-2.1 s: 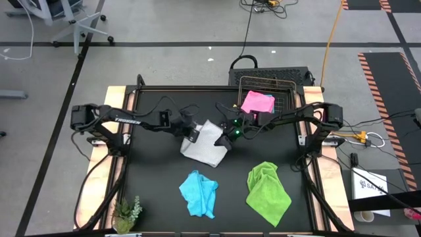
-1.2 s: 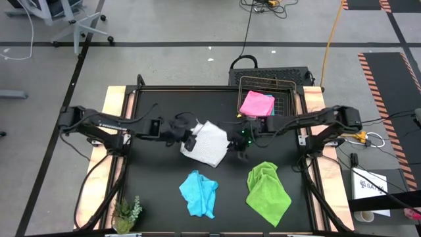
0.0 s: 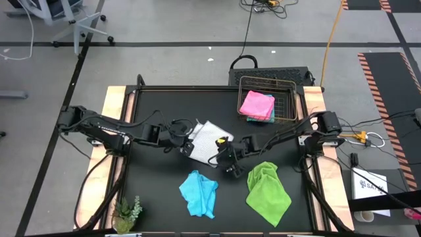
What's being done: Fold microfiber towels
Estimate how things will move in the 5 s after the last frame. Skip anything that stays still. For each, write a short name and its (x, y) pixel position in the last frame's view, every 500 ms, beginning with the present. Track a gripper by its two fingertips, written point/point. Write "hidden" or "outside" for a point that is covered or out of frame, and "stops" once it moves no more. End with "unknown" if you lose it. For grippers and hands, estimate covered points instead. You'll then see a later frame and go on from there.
white towel: (207, 144) (207, 144) (207, 143) (204, 149) (207, 140) (217, 114) (242, 90) (256, 87) (259, 84) (260, 94) (261, 106)
robot's right gripper: (220, 166)/(216, 159) (217, 169)/(214, 162) (214, 164)/(212, 160) (212, 159)/(212, 159) (217, 124)/(217, 123) (219, 103)/(219, 103) (243, 77)/(243, 77) (271, 74)/(271, 74) (266, 69)/(266, 68) (265, 97)/(265, 97) (265, 119)/(266, 118)

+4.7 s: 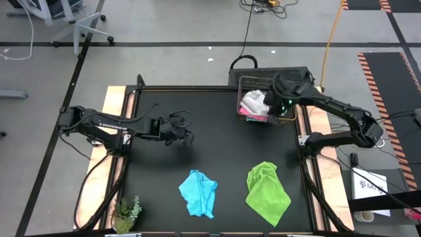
light blue towel: (199, 194) (199, 194) (199, 194) (199, 194) (199, 194) (199, 194) (199, 194) (199, 194) (199, 194) (199, 194) (200, 184)
robot's left gripper: (186, 129)/(191, 132) (186, 129)/(191, 132) (186, 129)/(191, 132) (186, 129)/(191, 132) (186, 129)/(191, 132) (187, 138)/(188, 140) (188, 161)/(190, 164) (194, 166)/(195, 173) (194, 168)/(195, 175) (195, 169)/(196, 173) (199, 160)/(199, 160)
robot's right gripper: (267, 113)/(267, 113) (262, 119)/(263, 116) (260, 116)/(262, 111) (264, 111)/(265, 108) (260, 115)/(260, 115) (248, 129)/(248, 129) (244, 129)/(244, 129) stops

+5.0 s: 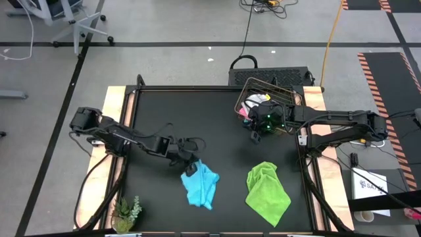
light blue towel: (200, 184) (189, 146) (192, 122) (203, 114) (199, 109) (202, 119) (205, 129) (202, 135) (198, 135) (207, 131) (193, 121)
robot's left gripper: (199, 160)/(199, 160) (184, 108)/(184, 108) (192, 106)/(192, 106) (197, 90)/(197, 90) (196, 87)/(196, 87) (200, 90)/(200, 90) (205, 120)/(205, 120) (194, 130)/(194, 130) (198, 109)/(198, 109) (206, 117)/(206, 117) (188, 98)/(188, 98)
robot's right gripper: (243, 126)/(243, 126) (235, 126)/(235, 126) (232, 126)/(232, 126) (218, 136)/(219, 132) (207, 127)/(209, 122) (202, 138)/(202, 134) (202, 138)/(203, 134) (207, 148)/(207, 145) (214, 135)/(215, 130) stops

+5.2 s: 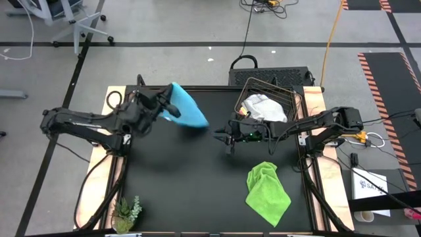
light blue towel: (184, 108) (195, 130) (205, 124) (205, 124) (205, 123) (205, 122) (205, 119) (206, 123) (209, 132) (209, 130) (210, 128)
robot's left gripper: (175, 85)/(175, 85) (199, 112)/(199, 112) (196, 100)/(196, 100) (201, 101)/(201, 101) (201, 105)/(201, 105) (200, 104)/(200, 105) (198, 97)/(198, 97) (204, 109)/(204, 109) (202, 116)/(202, 116) (208, 111)/(208, 111) (204, 108)/(204, 108)
robot's right gripper: (214, 137)/(215, 132) (214, 136)/(214, 132) (214, 136)/(215, 132) (214, 138)/(215, 134) (213, 134)/(215, 129) (210, 124)/(211, 120) (209, 129)/(210, 125) (210, 122)/(212, 118) (209, 125)/(210, 120) (211, 137)/(212, 132) (213, 143)/(213, 139)

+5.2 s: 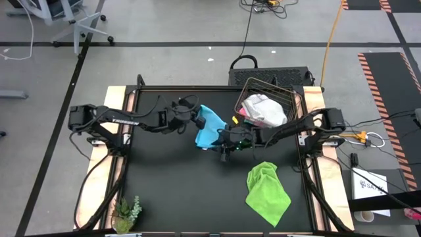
light blue towel: (210, 128) (211, 129) (211, 134) (206, 139) (201, 144) (202, 145) (203, 145) (202, 144) (204, 145) (216, 141) (208, 128)
robot's left gripper: (201, 107)/(201, 107) (200, 114)/(200, 114) (199, 136)/(199, 136) (201, 163)/(201, 163) (206, 158)/(206, 158) (210, 155)/(210, 155) (210, 155)/(210, 155) (210, 158)/(210, 158) (210, 159)/(210, 159) (203, 141)/(203, 141) (183, 126)/(183, 126)
robot's right gripper: (211, 148)/(211, 144) (210, 155)/(210, 151) (213, 150)/(213, 146) (213, 148)/(213, 144) (215, 158)/(214, 154) (213, 156)/(212, 152) (215, 156)/(214, 152) (215, 149)/(215, 149) (216, 141)/(216, 141) (231, 109)/(231, 109) (235, 103)/(235, 103)

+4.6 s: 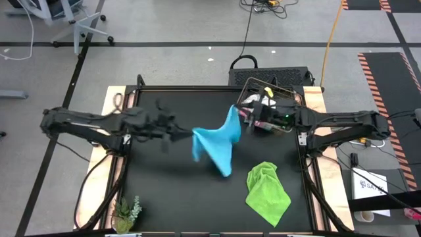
light blue towel: (218, 140) (205, 125) (203, 118) (201, 111) (202, 121) (206, 142) (209, 154) (214, 158) (218, 162) (219, 166) (219, 169)
robot's left gripper: (195, 134)/(195, 134) (183, 125)/(183, 125) (179, 111)/(179, 111) (176, 97)/(176, 97) (174, 124)/(174, 124) (182, 165)/(182, 165) (186, 183)/(186, 184) (196, 171)/(198, 173) (193, 166)/(195, 168) (193, 150)/(195, 152) (193, 148)/(195, 150)
robot's right gripper: (235, 105)/(235, 105) (234, 102)/(234, 102) (231, 88)/(231, 88) (234, 79)/(234, 79) (228, 113)/(228, 113) (233, 145)/(233, 145) (244, 161)/(244, 161) (250, 169)/(250, 168) (246, 163)/(245, 157) (230, 156)/(230, 153) (240, 169)/(240, 168)

